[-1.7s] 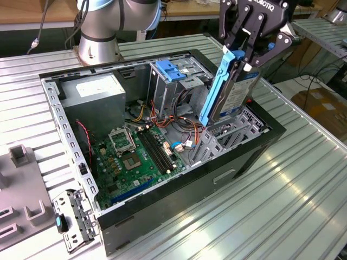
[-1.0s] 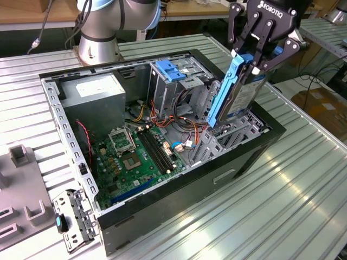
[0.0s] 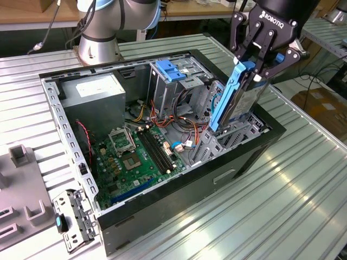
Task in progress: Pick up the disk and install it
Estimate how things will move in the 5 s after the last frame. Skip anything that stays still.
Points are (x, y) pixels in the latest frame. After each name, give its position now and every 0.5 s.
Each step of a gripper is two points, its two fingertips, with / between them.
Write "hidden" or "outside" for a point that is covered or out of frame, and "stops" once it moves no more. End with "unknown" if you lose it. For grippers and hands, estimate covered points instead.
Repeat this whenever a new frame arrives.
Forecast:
hard disk in blue caddy: (245, 95) (244, 96) (243, 98) (242, 99) (242, 100) (241, 101) (241, 102) (240, 103) stops
gripper: (237, 78)/(248, 87) (236, 80)/(247, 89) (236, 80)/(246, 89) (235, 81)/(245, 90) (236, 83)/(246, 92) (235, 84)/(245, 94) (235, 86)/(244, 95) (234, 87)/(244, 96) (233, 88)/(243, 97) stops

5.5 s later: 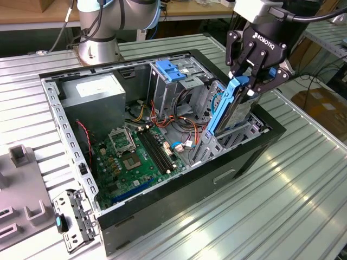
hard disk in blue caddy: (239, 106) (234, 114) (229, 122) (225, 130) (220, 138) (219, 141) stops
gripper: (232, 91)/(242, 100) (230, 94)/(240, 103) (230, 94)/(240, 104) (228, 94)/(241, 107) (226, 99)/(238, 111) (228, 108)/(231, 110) (228, 112)/(228, 112) (228, 112)/(228, 112) (228, 112)/(228, 112) (228, 112)/(228, 112) (233, 110)/(233, 110)

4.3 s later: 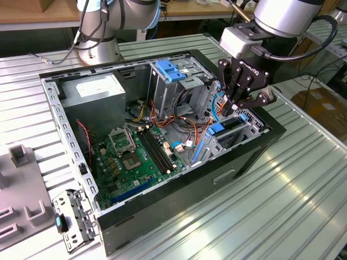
gripper: (228, 112)/(228, 112) (229, 111)/(230, 112) (238, 108)/(238, 108) (246, 105)/(246, 105) (247, 104)/(247, 104) (248, 101)/(248, 101) (248, 101)/(249, 101) (250, 100)/(250, 101) (253, 98)/(253, 98) (256, 96)/(257, 96) (257, 94)/(260, 96)

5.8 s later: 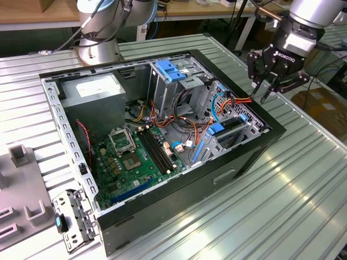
gripper: (253, 94)/(262, 99) (252, 95)/(264, 100) (251, 96)/(263, 100) (249, 95)/(261, 99) (248, 97)/(260, 99) (248, 98)/(257, 100) (252, 97)/(255, 98) (253, 97)/(256, 97) (250, 98)/(254, 98) stops

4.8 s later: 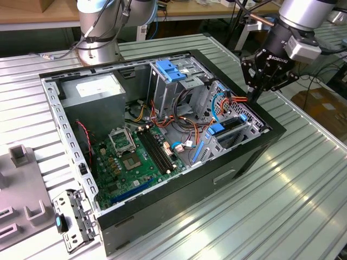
gripper: (250, 98)/(253, 99) (249, 98)/(252, 99) (247, 99)/(250, 99) (247, 99)/(250, 100) (246, 99)/(250, 100) (246, 99)/(249, 100) (246, 99)/(249, 100) (244, 99)/(247, 101) stops

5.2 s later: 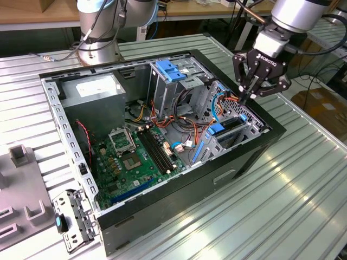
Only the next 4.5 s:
multicoloured power cable with black connector: (227, 101) (226, 101) (225, 102) (224, 102) (224, 102) (224, 103) (223, 103) (223, 104) stops
gripper: (242, 100)/(245, 101) (241, 100)/(243, 102) (238, 101)/(241, 103) (238, 102)/(240, 104) (236, 104)/(238, 105) (235, 105)/(237, 107) (234, 106)/(236, 108) (233, 107)/(236, 109) (233, 108)/(236, 110) (234, 110)/(236, 112)

